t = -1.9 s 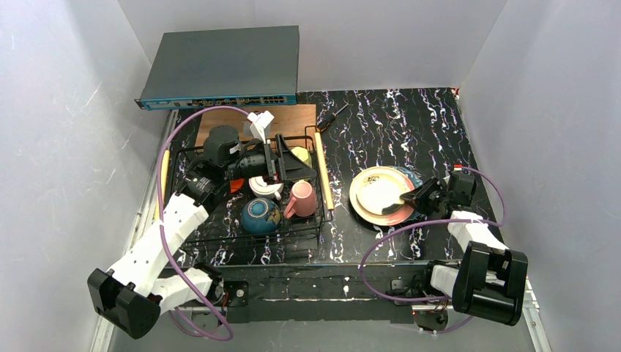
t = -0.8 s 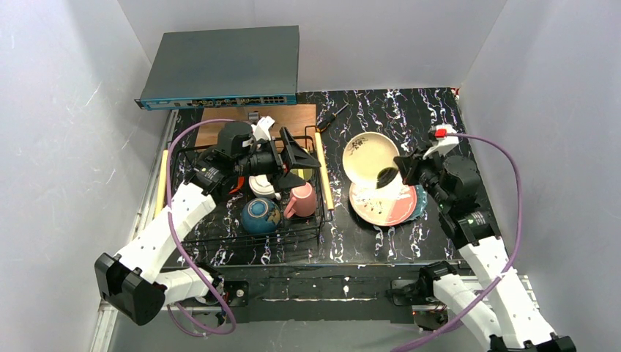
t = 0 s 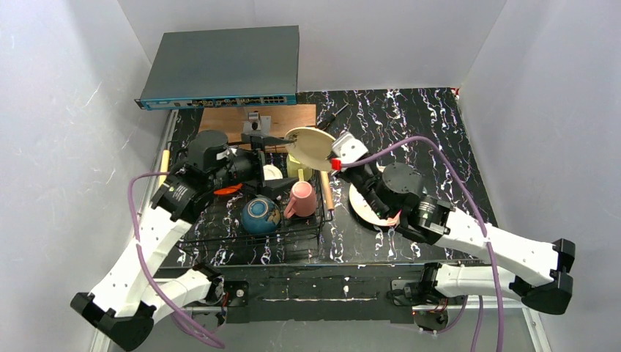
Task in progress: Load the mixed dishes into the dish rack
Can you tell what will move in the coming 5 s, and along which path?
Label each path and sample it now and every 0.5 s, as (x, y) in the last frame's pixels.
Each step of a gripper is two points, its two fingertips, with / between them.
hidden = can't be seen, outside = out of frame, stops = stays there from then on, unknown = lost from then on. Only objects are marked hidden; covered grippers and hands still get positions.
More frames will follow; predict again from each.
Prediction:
small cream plate: (312, 148) (289, 160) (277, 165) (274, 164) (261, 169) (245, 176) (228, 184) (222, 182) stops
left gripper: (295, 141)/(297, 180) (280, 129)/(288, 162) (275, 145)/(278, 162) (265, 154)/(265, 164) (252, 161)/(250, 169) (237, 167)/(236, 174) (222, 173)/(221, 180) stops
right gripper: (330, 157)/(329, 163) (308, 167)/(307, 175) (296, 158)/(293, 169) (295, 158)/(292, 169) (307, 168)/(307, 178) (326, 182)/(332, 191) (345, 197)/(356, 205) (351, 201)/(364, 209) stops

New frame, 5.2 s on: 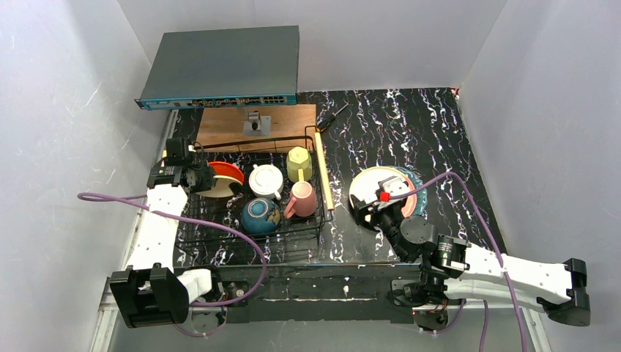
left gripper: (217, 174)/(216, 181) (217, 172)/(216, 179) (217, 172)/(216, 178) (217, 173)/(216, 180) (217, 170)/(216, 183) (222, 164)/(218, 184) (230, 157)/(222, 183) (244, 152)/(233, 179) (270, 164)/(259, 181) (291, 186)/(284, 196) (294, 189)/(288, 198)
right gripper: (351, 200)/(365, 208) (351, 200)/(365, 208) (351, 199)/(365, 207) (351, 200)/(365, 207) (351, 200)/(366, 207) (362, 191)/(370, 204) (379, 178)/(376, 200) (393, 177)/(392, 198) (400, 194)/(412, 204) (403, 200)/(414, 212) (404, 196)/(414, 210)

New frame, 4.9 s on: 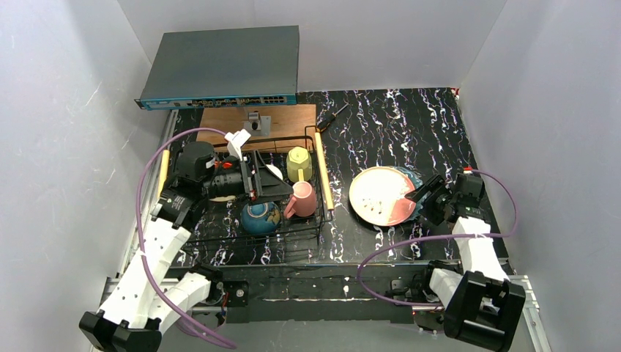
pink and cream plate: (382, 195) (381, 195) (379, 193) (379, 190) (389, 169) (371, 145) (337, 135) (296, 160) (274, 171) (263, 179) (257, 182)
left gripper: (293, 189)/(287, 198) (297, 190)/(291, 198) (302, 192)/(294, 199) (306, 192)/(297, 199) (310, 185)/(300, 193) (306, 167)/(295, 180) (296, 146)/(286, 170) (276, 133)/(274, 171) (267, 123)/(264, 167) (254, 129)/(250, 171) (247, 151)/(244, 181)
right gripper: (405, 196)/(414, 211) (400, 196)/(410, 205) (399, 195)/(408, 202) (400, 195)/(407, 200) (411, 177)/(418, 184) (398, 150)/(404, 157) (365, 135)/(372, 142) (320, 151)/(326, 158) (293, 160)/(299, 167) (275, 169)/(280, 175) (261, 173)/(264, 181)

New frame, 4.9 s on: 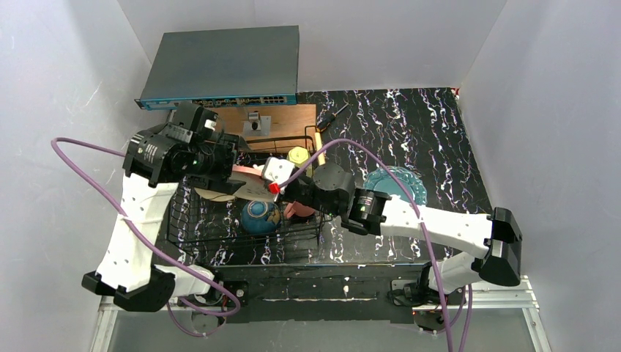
pink and cream plate: (257, 183) (256, 180) (254, 182) (246, 182) (233, 184) (220, 186) (218, 187) (217, 188) (218, 191) stops
left gripper: (248, 147)/(245, 182) (242, 163)/(239, 179) (239, 172)/(237, 182) (231, 172)/(229, 182) (224, 173)/(222, 182) (217, 175)/(216, 183) (217, 174)/(216, 182) (214, 173)/(213, 182) (216, 177)/(215, 187) (215, 175)/(213, 191) (215, 156)/(210, 195)
right gripper: (264, 174)/(267, 181) (254, 170)/(256, 180) (252, 174)/(254, 184) (258, 155)/(248, 197) (321, 163)/(301, 192) (383, 171)/(353, 186) (395, 187)/(366, 196) (393, 193)/(365, 200) (391, 194)/(364, 200) (388, 195)/(363, 200) (383, 199)/(361, 202)

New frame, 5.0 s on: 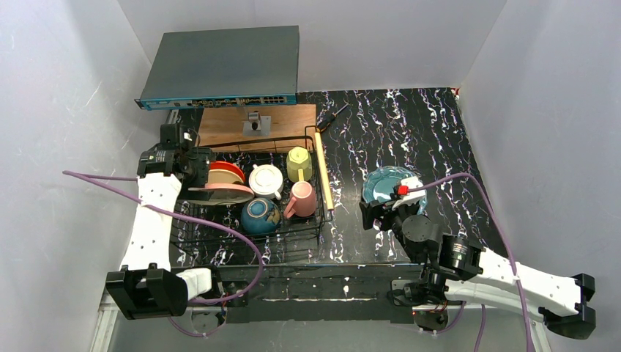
teal scalloped plate: (394, 193) (394, 193) (394, 193) (394, 193) (394, 193) (394, 193) (394, 193) (393, 193) (393, 188) (403, 159) (367, 140)
left gripper: (215, 156)/(210, 195) (215, 144)/(210, 182) (218, 144)/(208, 182) (226, 149)/(210, 176) (248, 173)/(235, 193) (269, 197)/(260, 210) (282, 210)/(276, 218) (282, 206)/(277, 215) (285, 202)/(278, 210) (290, 192)/(284, 199) (292, 183)/(285, 193)
right gripper: (383, 199)/(361, 202) (379, 203)/(356, 204) (377, 203)/(356, 205) (381, 198)/(365, 203) (395, 198)/(387, 208) (408, 199)/(409, 213) (415, 199)/(421, 214) (412, 198)/(419, 209) (411, 199)/(418, 205) (421, 173)/(427, 181) (392, 151)/(399, 159)

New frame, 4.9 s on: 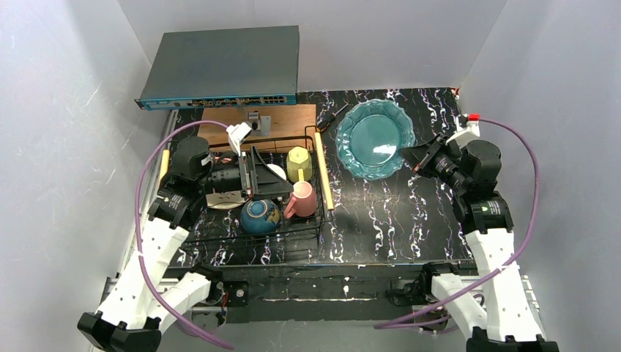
teal scalloped plate: (375, 139) (339, 145) (302, 159) (275, 172) (265, 178) (260, 181) (255, 182) (235, 194) (215, 191) (221, 192) (214, 190)
left gripper: (293, 187)/(287, 195) (286, 168)/(278, 184) (280, 152)/(278, 181) (273, 144)/(274, 182) (267, 154)/(266, 185) (259, 168)/(256, 185) (252, 172)/(249, 184) (234, 182)/(228, 195) (215, 179)/(211, 193) (223, 176)/(218, 189) (216, 174)/(213, 186)
right gripper: (399, 151)/(406, 159) (366, 153)/(372, 159) (329, 163)/(335, 169) (301, 174)/(305, 181) (285, 181)/(287, 190) (276, 181)/(276, 190) (273, 181)/(272, 191) (297, 152)/(267, 185) (376, 158)/(343, 177) (382, 196)/(364, 197) (386, 201)/(369, 201)

